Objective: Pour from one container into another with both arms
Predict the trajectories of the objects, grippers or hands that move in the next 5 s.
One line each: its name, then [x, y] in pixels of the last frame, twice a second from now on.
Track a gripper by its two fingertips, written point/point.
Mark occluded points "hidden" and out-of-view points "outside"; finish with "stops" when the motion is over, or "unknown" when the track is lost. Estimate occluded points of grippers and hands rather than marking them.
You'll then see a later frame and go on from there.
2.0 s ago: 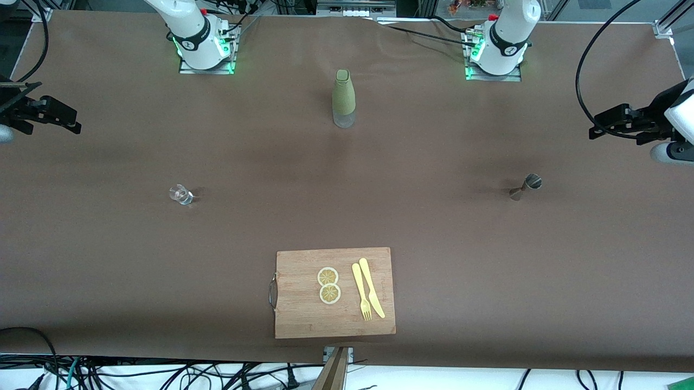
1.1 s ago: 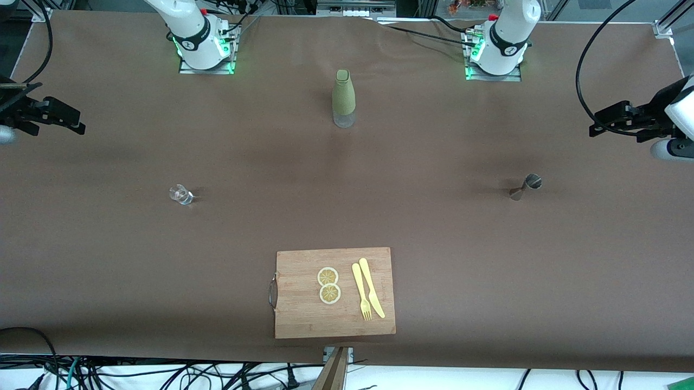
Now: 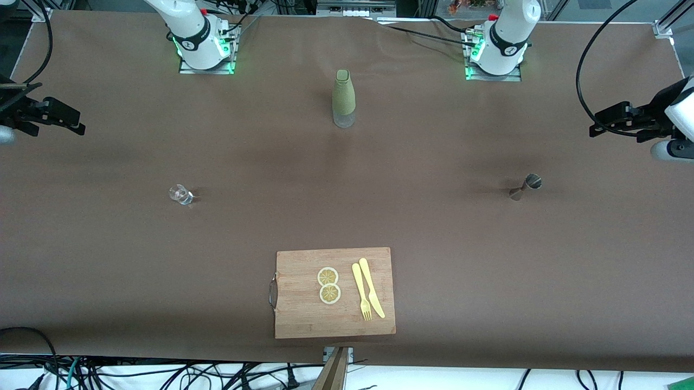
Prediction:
robot's left gripper: [592, 132]/[636, 136] [627, 129]/[669, 138] [656, 118]/[693, 138] [658, 112]/[675, 144] [615, 122]/[616, 155] [589, 135]/[587, 166] [558, 155]/[560, 184] [538, 169]/[544, 196] [526, 174]/[531, 201] [521, 175]/[525, 202] [519, 176]/[524, 202]
robot's right gripper: [38, 132]/[81, 131] [46, 137]/[89, 135] [55, 140]/[98, 137] [53, 145]/[95, 143] [50, 145]/[92, 144] [63, 152]/[100, 140] [75, 163]/[99, 136] [112, 178]/[122, 149] [133, 193]/[138, 164] [155, 205]/[161, 177] [170, 206]/[176, 180]

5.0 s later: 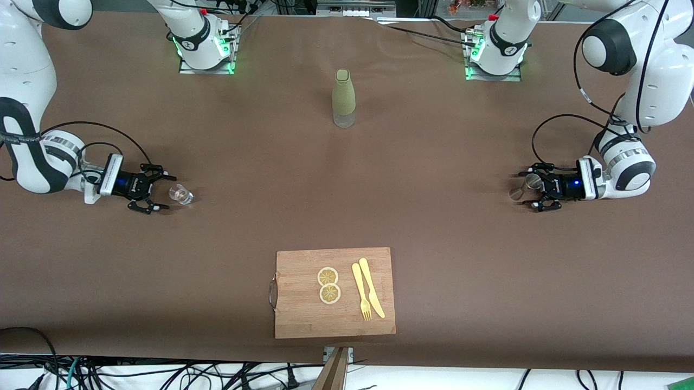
small clear glass: [182, 195] [182, 195] [182, 195] [180, 194] [177, 192] [185, 195] [205, 199] [247, 204] [298, 207] [332, 197] [334, 195]
metal jigger: [526, 187] [526, 187] [526, 187] [525, 187] [525, 186] [525, 188] [508, 194] [463, 205] [406, 212] [362, 202] [358, 201]
robot's left gripper: [519, 176]/[524, 202] [519, 178]/[522, 201] [519, 178]/[523, 200] [518, 181]/[521, 198] [519, 186]/[520, 192] [518, 186]/[520, 193] [508, 192]/[508, 198] [462, 209]/[463, 216] [397, 212]/[398, 219] [357, 201]/[357, 208] [348, 197]/[348, 204]
robot's right gripper: [169, 206]/[176, 180] [177, 212]/[184, 185] [182, 211]/[189, 185] [190, 206]/[194, 187] [194, 199]/[195, 195] [202, 200]/[203, 196] [222, 203]/[222, 199] [272, 208]/[272, 204] [319, 215]/[320, 210] [349, 204]/[350, 199] [350, 205]/[351, 201]

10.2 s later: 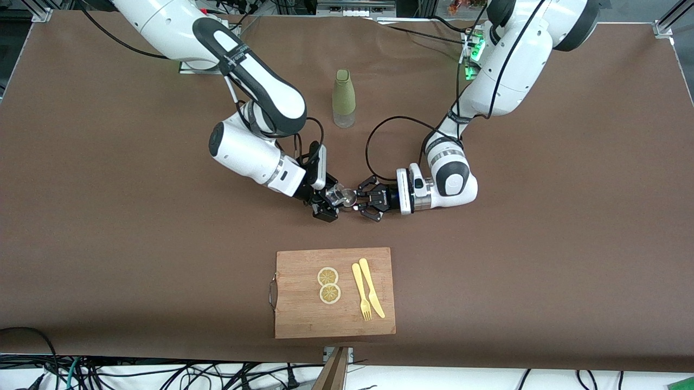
small clear glass: [338, 196] [301, 199] [263, 201] [225, 197] [189, 192] stops
metal jigger: [349, 199] [370, 199] [391, 199] [453, 184] [513, 169] [526, 169] [525, 174] stops
robot's left gripper: [344, 199]/[344, 206] [348, 203]/[349, 209] [388, 200]/[388, 206] [467, 182]/[466, 188] [507, 169]/[507, 175] [523, 168]/[523, 175] [519, 174]/[519, 180] [520, 173]/[519, 184] [543, 173]/[540, 198] [577, 169]/[573, 197] [593, 158]/[605, 185]
robot's right gripper: [345, 209]/[345, 205] [331, 208]/[331, 204] [283, 209]/[283, 204] [238, 204]/[238, 199] [207, 196]/[207, 192] [206, 190]/[206, 186] [208, 193]/[208, 182] [191, 202]/[192, 176] [155, 197]/[157, 170] [121, 191]/[123, 160] [105, 179]/[110, 146]

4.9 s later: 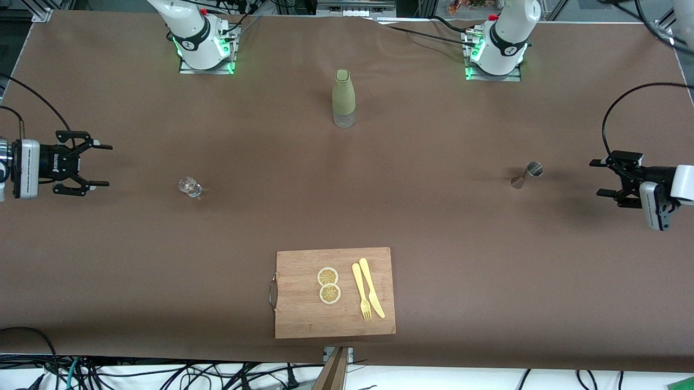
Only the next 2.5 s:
robot's left gripper: [591, 163]/[598, 190] [604, 146]/[627, 177] [609, 137]/[649, 159] [593, 113]/[636, 121] [592, 110]/[635, 116] [585, 119]/[628, 126]
robot's right gripper: [109, 182]/[112, 149] [88, 162]/[107, 132] [78, 140]/[114, 126] [53, 131]/[93, 133] [18, 125]/[59, 128] [14, 115]/[55, 119]

